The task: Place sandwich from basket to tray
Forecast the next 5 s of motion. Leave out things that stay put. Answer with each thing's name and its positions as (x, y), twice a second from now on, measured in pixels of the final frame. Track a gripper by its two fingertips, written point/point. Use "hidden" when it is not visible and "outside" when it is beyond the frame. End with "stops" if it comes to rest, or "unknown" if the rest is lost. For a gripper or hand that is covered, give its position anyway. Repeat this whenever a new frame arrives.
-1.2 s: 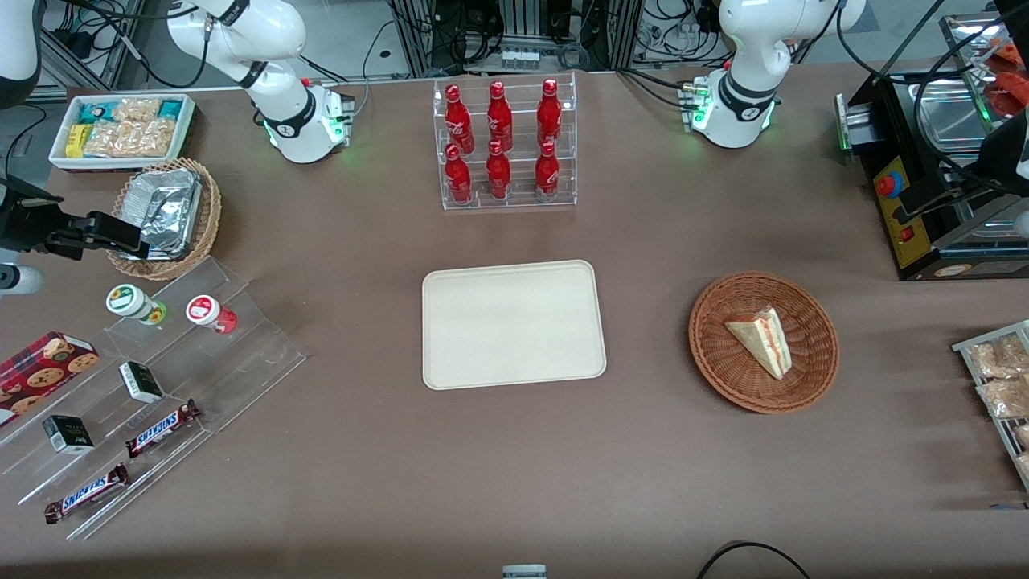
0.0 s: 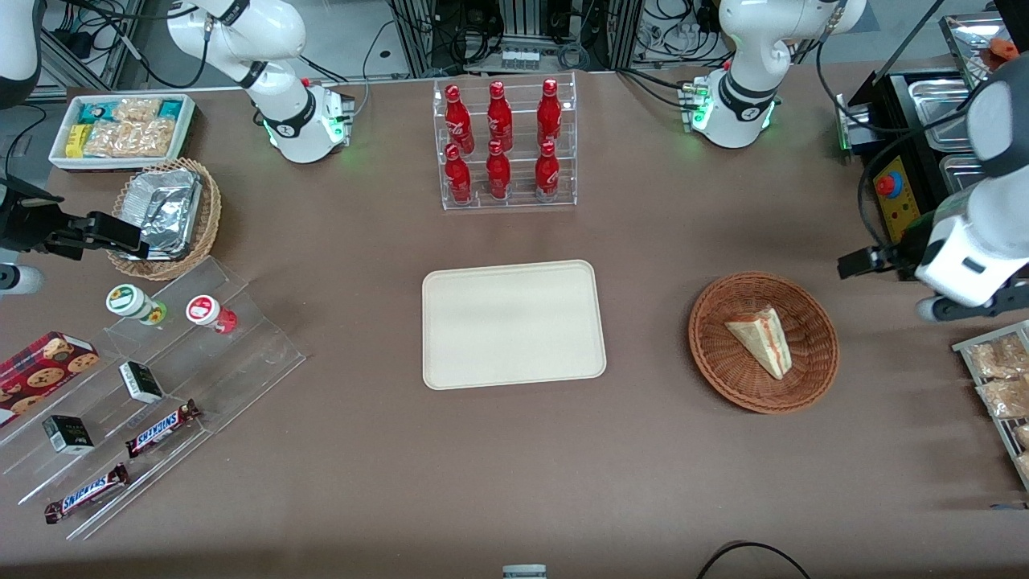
wrapped triangular sandwich: (762, 339) (762, 339) (762, 339) (762, 339) (762, 339) (759, 339) (727, 333) (696, 328) (648, 325) (578, 326) (523, 326)
gripper: (843, 273)/(901, 262) (817, 299)/(868, 286) (789, 314)/(833, 295) (768, 327)/(803, 301) (757, 334)/(789, 307) (750, 338)/(777, 315) (758, 323)/(769, 314) (722, 308)/(728, 304) (630, 298)/(637, 296) (547, 301)/(554, 300) (516, 308)/(523, 307)

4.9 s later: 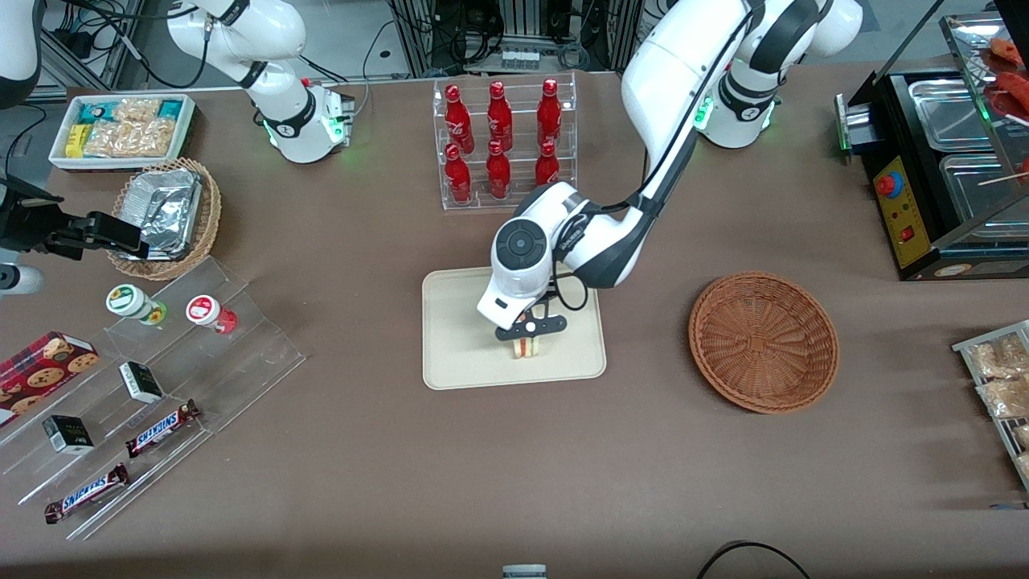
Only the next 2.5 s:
gripper: (520, 307)/(527, 306) (513, 311)/(520, 310) (496, 310)/(524, 304) (486, 296)/(533, 287) (557, 306)/(609, 300) (657, 322)/(713, 318)

